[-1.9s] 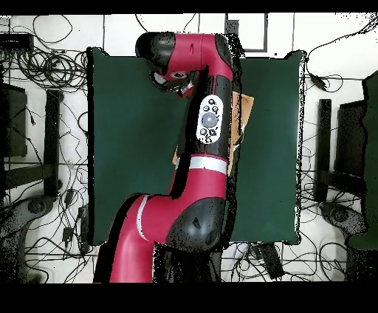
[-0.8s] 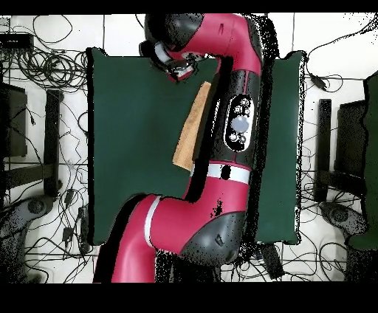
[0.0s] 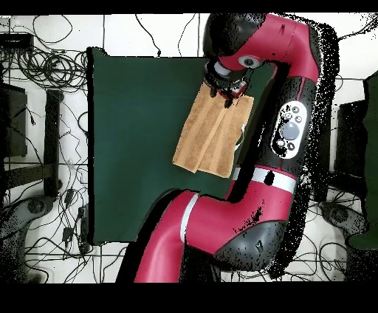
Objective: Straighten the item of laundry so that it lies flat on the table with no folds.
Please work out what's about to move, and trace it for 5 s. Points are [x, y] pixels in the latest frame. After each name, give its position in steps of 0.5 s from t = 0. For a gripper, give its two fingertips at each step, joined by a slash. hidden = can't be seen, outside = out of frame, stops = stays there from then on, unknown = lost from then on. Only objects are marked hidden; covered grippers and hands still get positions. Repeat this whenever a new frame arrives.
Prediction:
gripper: [217, 95]/[227, 103] [232, 100]/[244, 107] [228, 102]/[239, 108] [219, 104]/[229, 110] [210, 108]/[220, 113] [205, 107]/[214, 112] [193, 101]/[203, 108] [187, 101]/[197, 107] [195, 113]/[205, 119] [214, 118]/[224, 125] [226, 112]/[236, 119]

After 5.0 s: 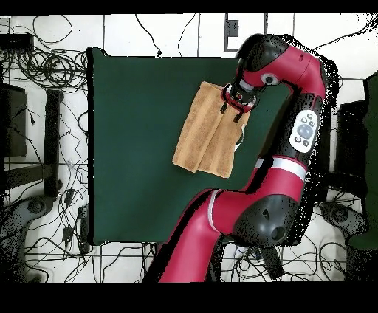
tan towel: [213, 130] [213, 130] [211, 129] [208, 129] [206, 128] stops
gripper: [226, 111]/[236, 118] [223, 108]/[233, 113] [218, 106]/[228, 111] [213, 104]/[223, 109] [209, 103]/[218, 109] [198, 103]/[207, 108] [184, 101]/[194, 107] [184, 101]/[194, 107] [188, 105]/[198, 112] [200, 102]/[210, 108] [211, 101]/[221, 107]

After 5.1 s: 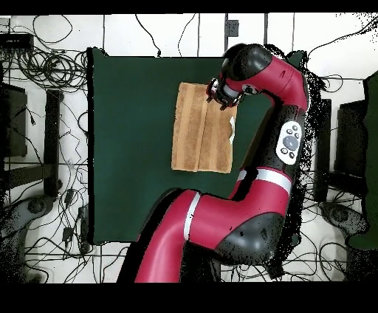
gripper: [212, 100]/[222, 106] [209, 102]/[218, 108] [207, 103]/[216, 108] [207, 102]/[216, 108] [199, 100]/[209, 106] [191, 98]/[200, 104] [189, 97]/[198, 103] [188, 97]/[197, 104] [183, 98]/[191, 104] [179, 97]/[188, 104] [177, 97]/[186, 104]

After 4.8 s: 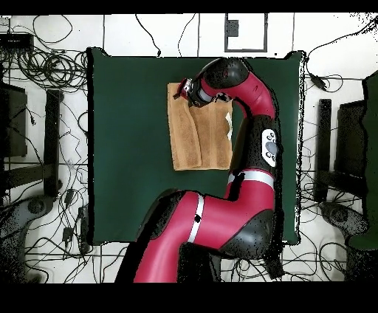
gripper: [177, 97]/[186, 104] [177, 97]/[185, 104] [170, 101]/[179, 108] [165, 102]/[173, 109] [157, 101]/[165, 109] [151, 102]/[159, 110] [149, 102]/[157, 110] [148, 100]/[156, 109] [150, 102]/[157, 112] [158, 98]/[166, 108] [160, 96]/[168, 107]

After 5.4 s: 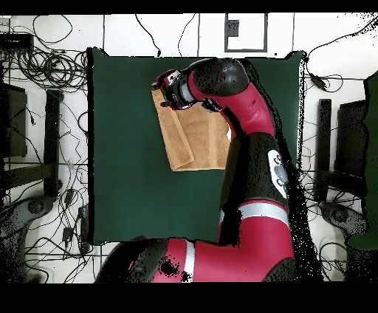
gripper: [159, 91]/[166, 103] [162, 86]/[167, 99] [166, 97]/[173, 108] [191, 107]/[199, 118] [232, 111]/[239, 122] [234, 115]/[240, 125] [215, 122]/[221, 132] [204, 125]/[210, 134] [196, 119]/[202, 128] [188, 113]/[194, 122] [182, 116]/[188, 125]

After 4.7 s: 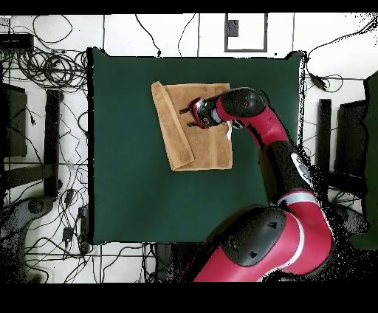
gripper: [184, 112]/[189, 122] [183, 119]/[189, 128] [189, 124]/[195, 133] [185, 124]/[191, 133] [173, 127]/[179, 136] [162, 128]/[168, 137] [159, 127]/[165, 136] [164, 125]/[171, 134] [174, 119]/[181, 128] [181, 117]/[188, 126] [178, 124]/[184, 133]

